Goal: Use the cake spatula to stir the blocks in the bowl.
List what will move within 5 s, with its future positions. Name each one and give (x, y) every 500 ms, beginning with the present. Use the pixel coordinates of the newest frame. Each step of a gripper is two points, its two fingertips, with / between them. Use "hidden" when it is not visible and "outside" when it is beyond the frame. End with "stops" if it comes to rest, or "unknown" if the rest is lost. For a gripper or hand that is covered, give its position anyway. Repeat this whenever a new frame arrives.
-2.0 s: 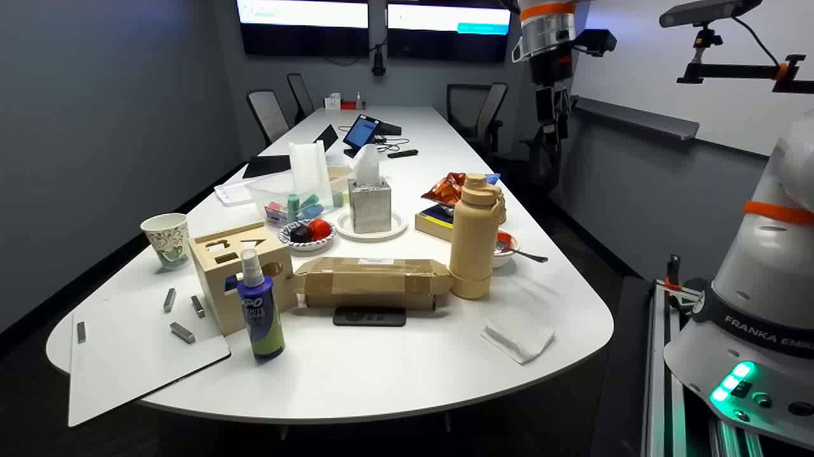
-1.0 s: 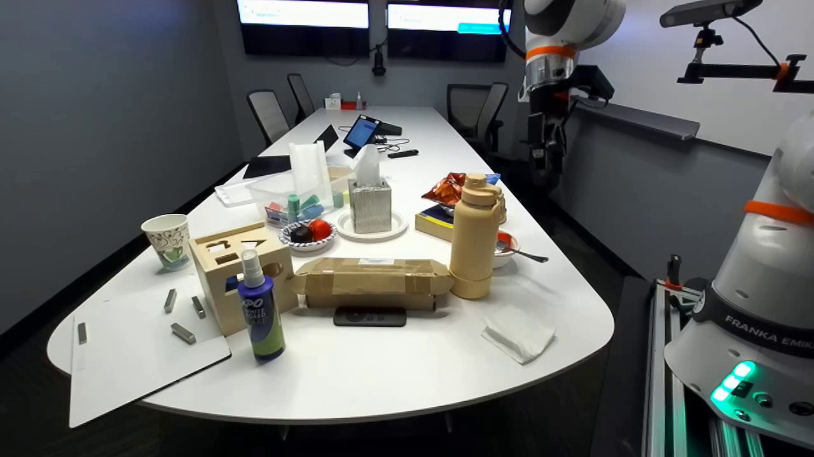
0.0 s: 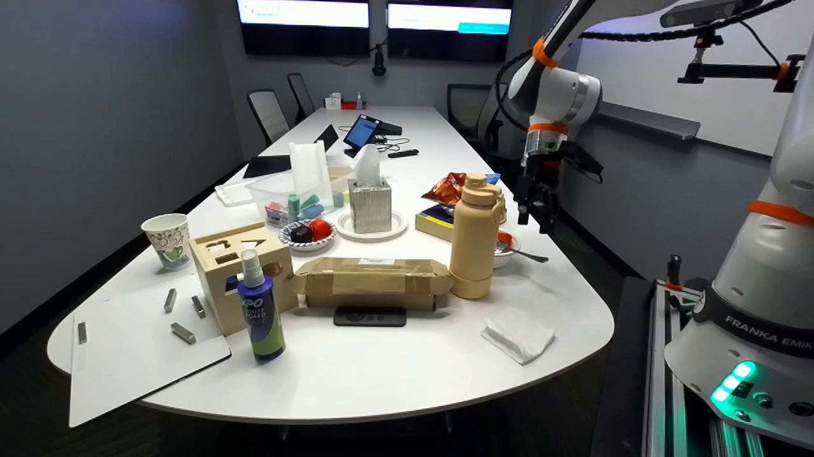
gripper: (544, 235)/(525, 227) (543, 252)/(523, 242) (540, 260)/(520, 248) (543, 263)/(523, 249) (541, 269)/(522, 255) (535, 270)/(527, 264) (531, 265)/(530, 265) (536, 258)/(535, 258) (543, 250)/(542, 250) (539, 255)/(538, 255) (536, 252)/(535, 252)

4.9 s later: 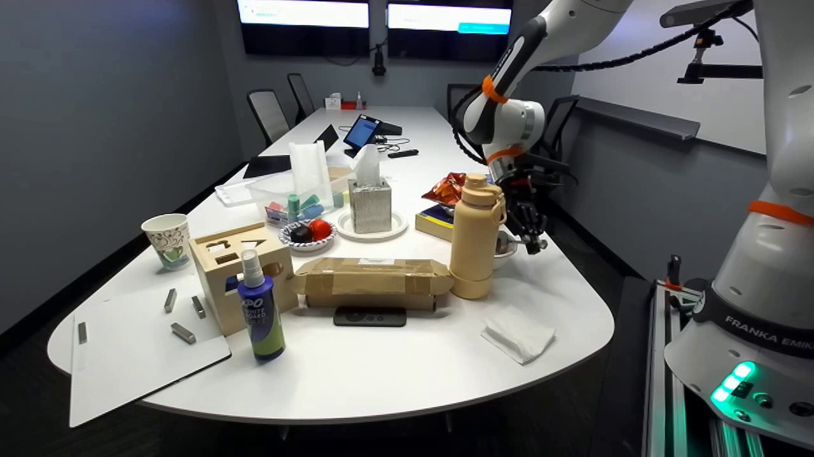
metal cake spatula: (511, 242) (515, 239) (518, 238) (515, 236) (513, 231) (520, 229) (527, 234) (517, 234) (514, 232) (526, 232) (530, 235)
gripper: (537, 254)/(536, 253) (540, 249)/(539, 249) (551, 249)/(549, 249) (544, 249)/(542, 249) (532, 244)/(531, 244) (551, 239)/(550, 239) (563, 241)/(562, 242) (553, 245)/(551, 246) (538, 245)/(537, 245) (562, 239)/(561, 240) (570, 241)/(569, 241)

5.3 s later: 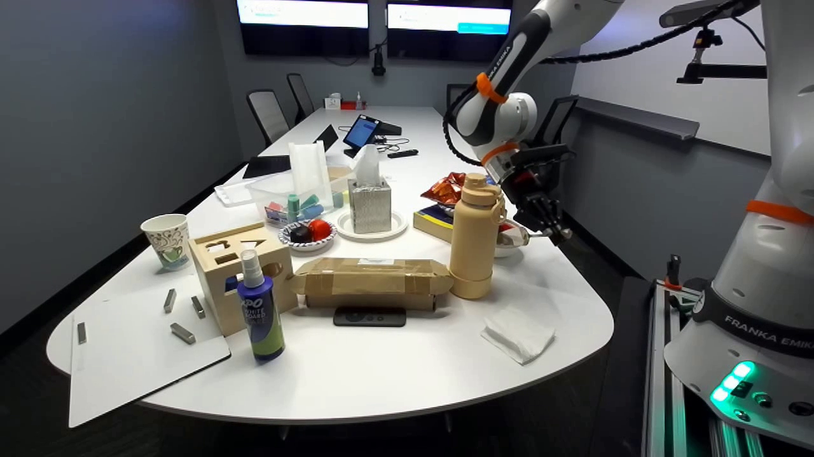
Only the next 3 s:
metal cake spatula: (527, 236) (517, 232) (526, 231) (525, 236) (520, 235) (523, 245) (527, 256)
gripper: (563, 243)/(562, 243) (552, 244)/(551, 244) (565, 239)/(564, 240) (561, 243)/(560, 244) (552, 245)/(551, 246) (555, 243)/(552, 244) (561, 242)/(541, 251)

